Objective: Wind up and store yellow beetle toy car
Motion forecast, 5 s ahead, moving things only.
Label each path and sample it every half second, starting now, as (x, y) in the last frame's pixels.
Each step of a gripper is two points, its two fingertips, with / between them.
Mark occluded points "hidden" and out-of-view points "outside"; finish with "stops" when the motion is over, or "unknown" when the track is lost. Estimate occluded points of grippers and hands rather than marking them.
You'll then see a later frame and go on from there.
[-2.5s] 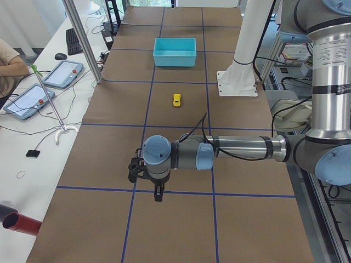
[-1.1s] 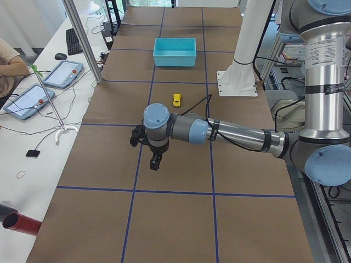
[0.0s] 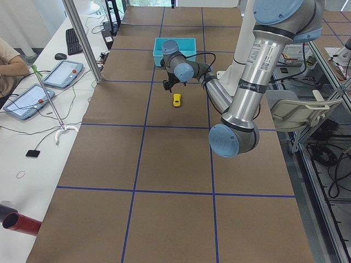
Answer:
robot's left gripper: (169, 94)/(182, 88) (177, 82)/(190, 79) (175, 81)/(188, 82) (173, 85)/(186, 86) (172, 86)/(185, 88) (172, 90)/(184, 92) (172, 93)/(183, 94) (172, 95)/(183, 96) (172, 96)/(182, 97) (173, 95)/(179, 96) (166, 94)/(173, 95)

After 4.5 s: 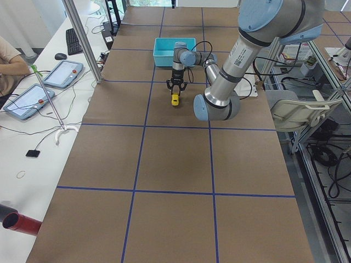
yellow beetle toy car: (175, 99) (171, 98) (164, 102) (162, 107) (162, 112) (162, 118) (161, 120) (161, 122) (160, 124) (160, 127) (159, 129)
robot's left gripper: (173, 95)/(180, 96) (167, 94)/(174, 95) (161, 97)/(168, 97) (159, 102)/(166, 103) (159, 108)/(166, 109) (159, 112)/(166, 113) (159, 115)/(166, 116) (158, 117)/(166, 118) (159, 118)/(166, 120) (158, 120)/(165, 122) (157, 124)/(164, 125)

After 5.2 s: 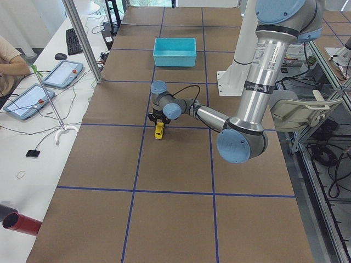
yellow beetle toy car: (159, 130) (160, 133) (160, 136) (161, 137) (161, 138) (161, 139) (163, 141) (167, 131) (172, 111) (179, 79) (182, 72)
robot's left gripper: (157, 125)/(164, 127) (157, 129)/(164, 130) (158, 131)/(165, 132) (159, 132)/(166, 133) (158, 132)/(166, 133) (160, 134)/(167, 135) (162, 136)/(169, 137) (163, 138)/(170, 139) (159, 136)/(173, 139) (158, 137)/(172, 139) (153, 139)/(168, 141)

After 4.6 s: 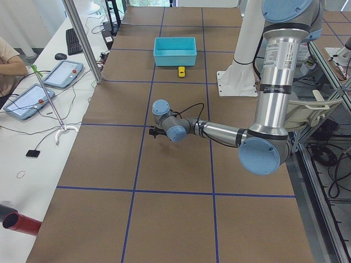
robot's left gripper: (157, 137)/(171, 139) (151, 141)/(166, 142) (137, 148)/(153, 143) (132, 154)/(144, 142) (133, 171)/(142, 155) (144, 197)/(149, 176) (147, 202)/(151, 180) (148, 203)/(152, 181) (151, 205)/(155, 183) (153, 205)/(156, 183) (160, 209)/(162, 187)
robot's right gripper: (172, 10)/(172, 5) (168, 7)/(168, 2) (159, 7)/(159, 2) (163, 19)/(160, 14) (173, 40)/(164, 36) (182, 55)/(170, 53) (188, 63)/(177, 62) (189, 66)/(177, 65) (186, 69)/(175, 68) (187, 72)/(175, 71) (188, 73)/(177, 72)

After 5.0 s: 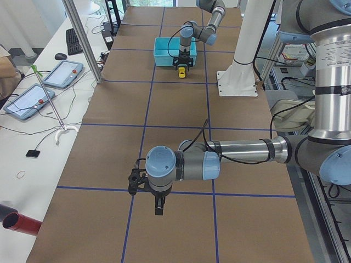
yellow beetle toy car: (182, 72) (177, 66) (172, 59) (169, 52) (172, 43) (175, 47) (178, 50) (180, 53) stops
robot's right gripper: (188, 73)/(177, 72) (185, 74)/(179, 74) (182, 70)/(177, 69) (170, 52)/(164, 51) (175, 45)/(170, 45) (182, 49)/(177, 49) (183, 52)/(178, 53) (184, 53)/(177, 54) (178, 43)/(168, 42) (161, 28)/(155, 23) (157, 15)/(156, 9)

